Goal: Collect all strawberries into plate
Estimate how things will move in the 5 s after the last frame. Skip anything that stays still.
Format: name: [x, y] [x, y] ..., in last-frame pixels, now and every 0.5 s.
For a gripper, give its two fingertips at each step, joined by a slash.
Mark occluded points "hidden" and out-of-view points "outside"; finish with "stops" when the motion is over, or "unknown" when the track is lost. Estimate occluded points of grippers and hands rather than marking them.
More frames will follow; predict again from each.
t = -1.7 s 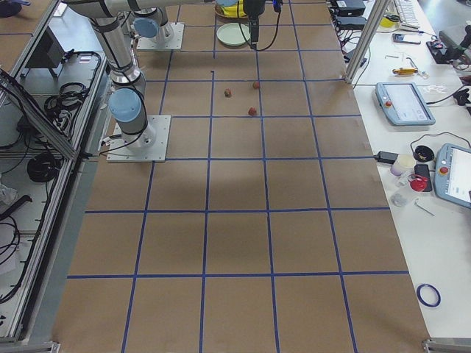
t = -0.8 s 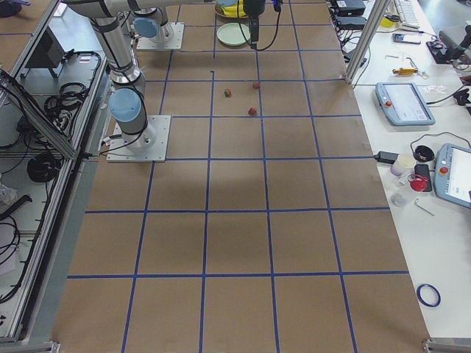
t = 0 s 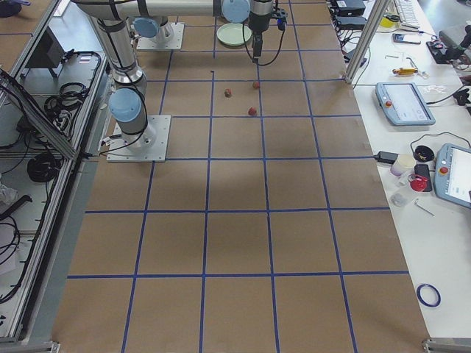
red strawberry: [252, 112] [252, 112] [252, 112] [252, 112] [252, 112] [252, 109] [249, 96] [246, 84] [244, 73] stops
robot's right gripper: [255, 50]/[256, 64] [262, 73]/[263, 86] [260, 92]/[261, 105] [252, 101]/[253, 114] [252, 109]/[252, 115] [258, 105]/[258, 110] [258, 79]/[258, 84] [247, 64]/[247, 69] [242, 67]/[242, 73] [245, 64]/[245, 77] [251, 70]/[253, 82]

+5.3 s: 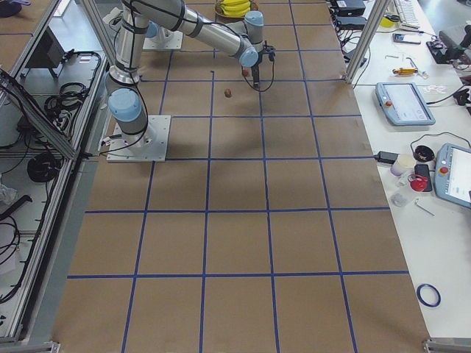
red strawberry: [256, 85] [256, 85] [256, 85] [256, 79] [255, 71] hidden hidden hidden [242, 62] hidden hidden
robot's right gripper: [254, 77]/[256, 87] [258, 80]/[260, 89] [255, 88]/[255, 92] [258, 83]/[259, 87] [253, 63]/[252, 68] [240, 59]/[240, 64] [241, 57]/[239, 68] [241, 55]/[240, 68] [235, 74]/[236, 84] [232, 87]/[230, 96] [233, 88]/[231, 99]

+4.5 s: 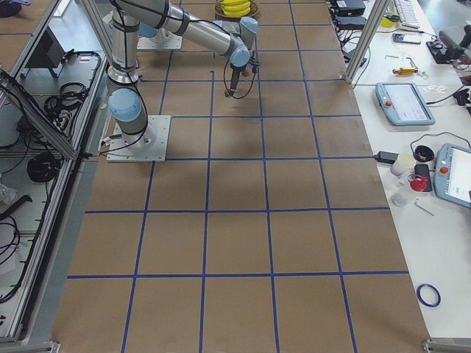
red strawberry with green top: [228, 93] [228, 93] [228, 93] [228, 90] [230, 79] [231, 68] stops
robot's right gripper: [232, 87]/[230, 96] [234, 88]/[231, 99] [231, 89]/[227, 99] [229, 92]/[227, 96] [236, 80]/[235, 85] [232, 63]/[232, 69] [230, 62]/[229, 70] [237, 52]/[235, 66] [245, 50]/[245, 63] [255, 46]/[255, 59] [252, 45]/[253, 58]

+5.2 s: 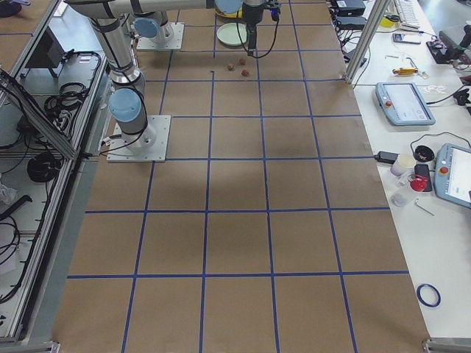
red strawberry: [242, 62] [242, 62] [242, 62] [242, 62] [242, 62] [242, 62] [242, 62] [242, 62] [240, 53] [238, 43] [235, 37]
robot's left gripper: outside outside outside outside outside/[247, 1] [244, 27]/[246, 37] [242, 49]/[243, 57] [242, 55]/[243, 63] [243, 56]/[243, 59] [243, 34]/[243, 39] [235, 33]/[234, 38]
robot's right gripper: [249, 43]/[251, 56] [253, 30]/[255, 45] stops

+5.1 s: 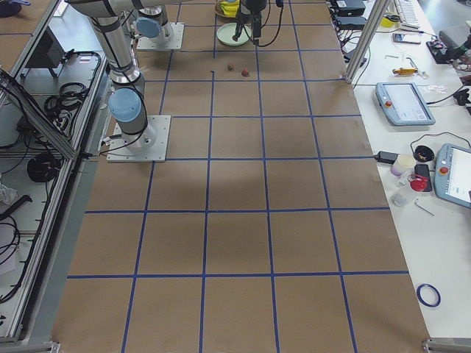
red strawberry: [235, 38] [229, 37] [223, 35] stops
red strawberry with green top: [231, 67] [231, 67] [231, 67] [231, 67] [233, 53] [235, 38] [233, 37] stops
robot's left gripper: [234, 33]/[234, 39] [236, 40]/[236, 52] [232, 55]/[233, 66] [231, 62]/[231, 71] [233, 60]/[233, 65] [235, 37]/[234, 41] [232, 32]/[231, 39] [240, 38]/[241, 49] [244, 57]/[247, 67] [244, 66]/[246, 76] [245, 68]/[246, 72]

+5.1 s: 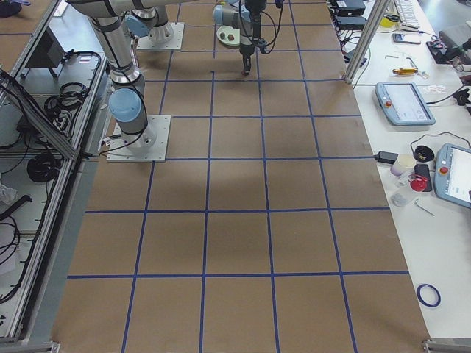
red strawberry: [245, 73] hidden hidden hidden [244, 37] stops
robot's left gripper: [246, 67]/[246, 71] [243, 40]/[243, 44] [233, 31]/[233, 35] [240, 22]/[239, 32] [249, 10]/[248, 21] outside outside stops

